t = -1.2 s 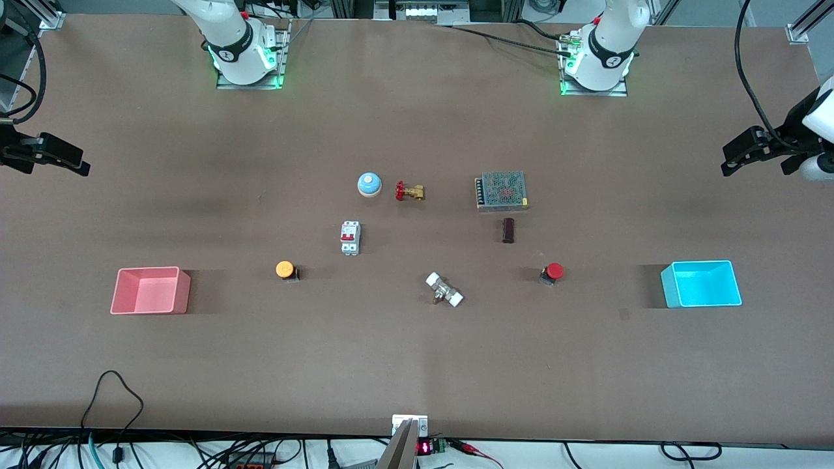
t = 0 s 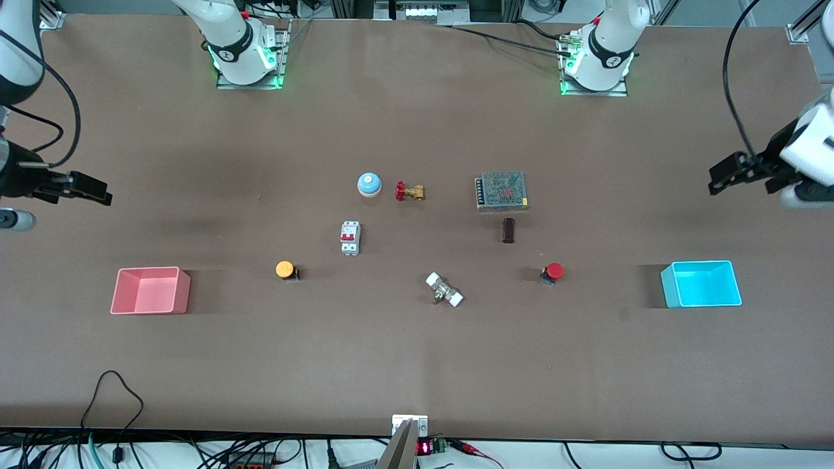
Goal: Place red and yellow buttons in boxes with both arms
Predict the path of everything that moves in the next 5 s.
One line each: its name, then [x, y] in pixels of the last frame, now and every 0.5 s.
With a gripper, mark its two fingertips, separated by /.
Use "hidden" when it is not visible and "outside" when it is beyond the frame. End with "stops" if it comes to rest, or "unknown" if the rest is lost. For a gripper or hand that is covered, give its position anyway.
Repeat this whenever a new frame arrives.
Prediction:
yellow push button: [287, 271] [287, 271] [287, 271] [287, 271] [287, 271] [287, 271] [287, 271] [287, 271] [245, 276] [176, 284] [166, 285]
red push button: [551, 274] [551, 274] [551, 274] [551, 274] [551, 274] [551, 274] [561, 280] [606, 285] [669, 281] [720, 275] [712, 279]
robot's left gripper: [713, 190]/[765, 189] [662, 231]/[708, 227] [600, 263]/[639, 255] [551, 275]/[586, 265] [537, 274]/[570, 264] [541, 274]/[564, 267] [549, 276]/[563, 271] [595, 286]/[610, 281] [670, 280]/[688, 278] [716, 274]/[734, 273] [699, 282]/[715, 282]
robot's right gripper: [58, 199]/[107, 201] [151, 241]/[195, 235] [216, 264]/[256, 258] [248, 275]/[286, 269] [260, 277]/[297, 273] [268, 277]/[304, 274] [271, 277]/[302, 275] [279, 278]/[294, 277] [253, 287]/[269, 287] [164, 292]/[182, 293] [126, 288]/[143, 288]

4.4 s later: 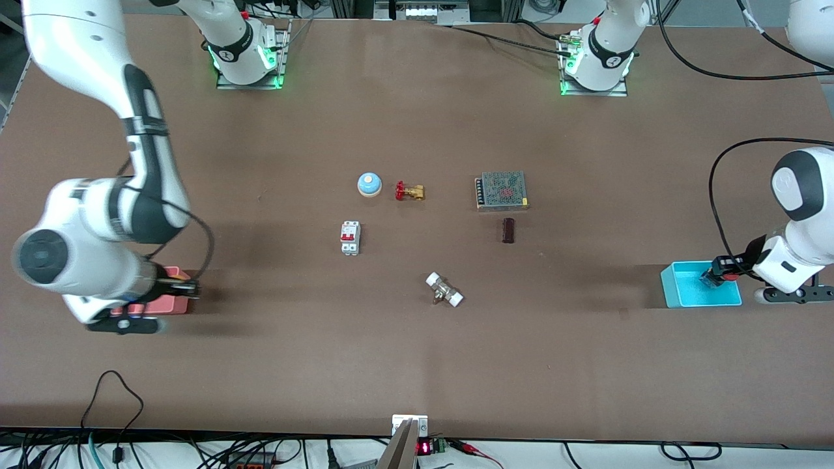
yellow push button: [177, 284] [167, 285] [157, 286] stops
red push button: [721, 275] [713, 278] [706, 281] stops
robot's left gripper: [715, 274]/[733, 273] [700, 282]/[716, 281] [694, 285]/[724, 284] [694, 294]/[729, 293] [659, 278]/[698, 275] [688, 232]/[735, 230] [707, 193]/[762, 192] [716, 186]/[774, 185] [734, 177]/[793, 177] stops
robot's right gripper: [174, 292]/[192, 293] [126, 288]/[143, 288] [137, 290]/[153, 289] [144, 290]/[160, 290] [137, 293]/[162, 293] [107, 290]/[147, 289] [52, 245]/[98, 245] [19, 169]/[68, 171] [39, 165]/[87, 167] [44, 165]/[93, 168] [37, 159]/[88, 163]

